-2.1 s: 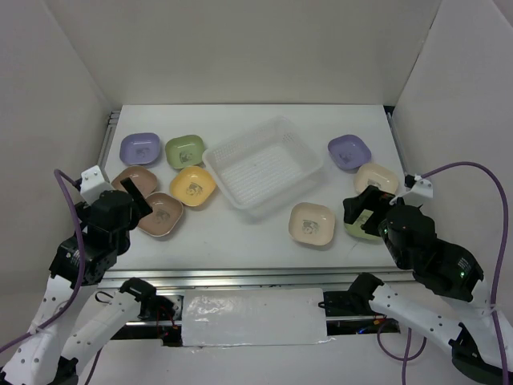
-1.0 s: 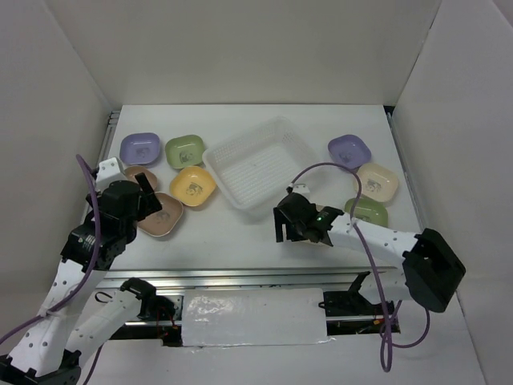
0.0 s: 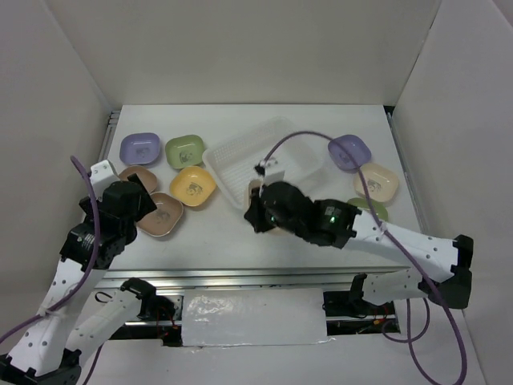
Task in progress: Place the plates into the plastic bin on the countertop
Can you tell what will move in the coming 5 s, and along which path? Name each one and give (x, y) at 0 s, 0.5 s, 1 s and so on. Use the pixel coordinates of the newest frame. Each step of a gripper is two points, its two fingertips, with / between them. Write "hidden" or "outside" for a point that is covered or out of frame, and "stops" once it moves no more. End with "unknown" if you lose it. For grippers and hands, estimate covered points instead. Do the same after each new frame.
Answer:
cream plate: (269, 206) (269, 144) (265, 170) stops
brown plate: (159, 214) (159, 214) (159, 214) (161, 209) (187, 189) (247, 152) (264, 160) (269, 167) stops
green plate: (366, 219) (366, 219) (366, 219) (366, 219) (366, 219) (366, 219) (366, 219) (364, 219) (353, 222) (338, 218) (296, 173)
robot's left gripper: (113, 211)/(144, 195) (119, 229)/(141, 205) (135, 244)/(151, 223) (149, 228)/(150, 228) (146, 207)/(147, 206) (246, 148)/(247, 148) (236, 158)/(248, 159) (224, 144)/(251, 142) (161, 188)/(185, 172) (126, 213)/(141, 188) (121, 226)/(131, 200)
robot's right gripper: (246, 213)/(246, 213) (246, 139)/(246, 139) (239, 166)/(265, 164) (235, 159)/(264, 155) (276, 150)/(305, 152) (330, 169)/(356, 181) (339, 175)/(364, 189) (332, 200)/(355, 215) (337, 213)/(340, 215) (328, 205)/(328, 205) (275, 141)/(275, 141)

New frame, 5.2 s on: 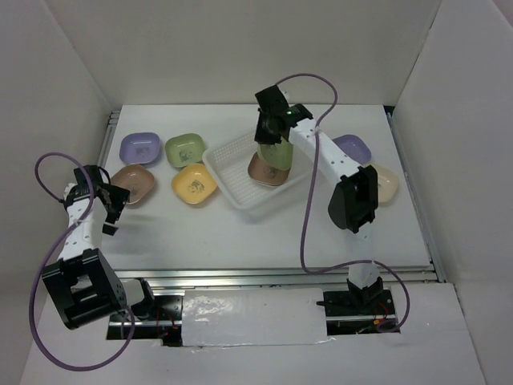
green plate: (275, 151) (269, 166) stops
brown plate: (131, 184) (131, 184) (131, 184) (139, 163) (198, 149) (265, 149) (269, 166) stops
cream plate: (377, 183) (377, 183) (377, 183) hidden hidden (377, 183) (377, 183) (374, 189) (362, 190) (317, 161) (277, 159)
robot's left gripper: (116, 228)/(126, 202) (116, 225)/(125, 199) (122, 213)/(129, 193) (123, 202)/(123, 202) (200, 134)/(200, 134) (238, 149)/(249, 147) (229, 154)/(255, 150) (182, 171)/(209, 163) (177, 183)/(204, 175) (148, 210)/(170, 192) (150, 215)/(169, 196)
robot's right gripper: (261, 141)/(261, 141) (237, 143)/(265, 146) (251, 148)/(280, 148) (270, 146)/(299, 148) (308, 150)/(334, 159) (321, 153)/(347, 163) (346, 169)/(367, 187) (350, 176)/(364, 188) (354, 190)/(355, 190) (301, 152)/(302, 152) (258, 152)/(261, 152)

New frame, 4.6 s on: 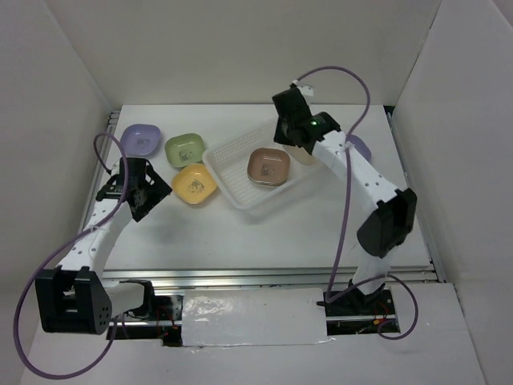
cream plate: (301, 148) (275, 160) (270, 165) (272, 164) stops
yellow plate: (194, 184) (194, 183) (196, 178) (199, 175) (198, 174) (200, 158) (227, 131) (265, 155) (273, 162) stops
robot's left gripper: (147, 212)/(168, 193) (152, 214)/(171, 195) (162, 205)/(179, 188) (163, 194)/(181, 175) (183, 192)/(188, 186) (162, 190)/(162, 190) (229, 125)/(229, 125) (250, 154)/(254, 154) (244, 152)/(267, 152) (206, 156)/(233, 155) (187, 175)/(214, 171)
robot's right gripper: (283, 137)/(283, 137) (250, 156)/(273, 155) (243, 139)/(276, 137) (254, 152)/(286, 150) (257, 151)/(289, 150) (271, 149)/(303, 150) (334, 152)/(360, 166) (344, 162)/(367, 178) (347, 159)/(365, 178) (356, 156)/(368, 172) (367, 167)/(367, 167)

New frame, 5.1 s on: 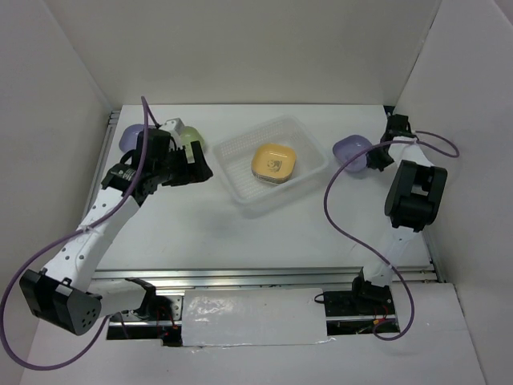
purple plate: (354, 153) (320, 115) (276, 158) stops
green plate: (184, 144) (184, 144) (184, 144) (184, 144) (184, 144) (188, 141) (196, 83) (266, 143) (274, 159) stops
robot's left gripper: (185, 177)/(212, 173) (154, 189)/(179, 175) (154, 185)/(176, 169) (160, 175)/(175, 155) (172, 162)/(181, 148) (179, 161)/(179, 161) (183, 101)/(183, 101) (245, 153)/(245, 153) (245, 148)/(269, 138) (129, 137)/(143, 112) (127, 150)/(134, 127)
robot's right gripper: (371, 165)/(371, 165) (342, 121)/(342, 121) (290, 149)/(304, 152) (287, 142)/(313, 148) (285, 184)/(308, 186) (293, 182)/(315, 183) (300, 183)/(322, 184) (311, 190)/(333, 191) (315, 195)/(337, 197) (305, 199)/(326, 200) (297, 202)/(318, 201)

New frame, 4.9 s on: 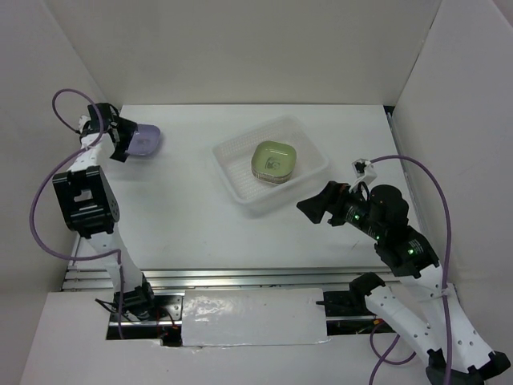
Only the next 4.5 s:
purple plate: (140, 140) (139, 144) (141, 158) (142, 159) (142, 159) (189, 122) (258, 120) (273, 148) (274, 158) (274, 158)
robot's left gripper: (128, 154)/(135, 130) (140, 157)/(146, 138) (138, 163)/(146, 140) (118, 168)/(126, 143) (135, 184)/(141, 171) (167, 147)/(167, 147) (249, 118)/(249, 118) (246, 145)/(255, 146) (219, 140)/(248, 139) (109, 188)/(141, 174)
robot's right gripper: (297, 201)/(318, 201) (296, 202)/(317, 202) (294, 202)/(315, 202) (292, 206)/(312, 204) (291, 208)/(311, 206) (295, 204)/(316, 203) (306, 206)/(327, 205) (311, 209)/(332, 208) (331, 197)/(356, 201) (387, 206)/(415, 213)

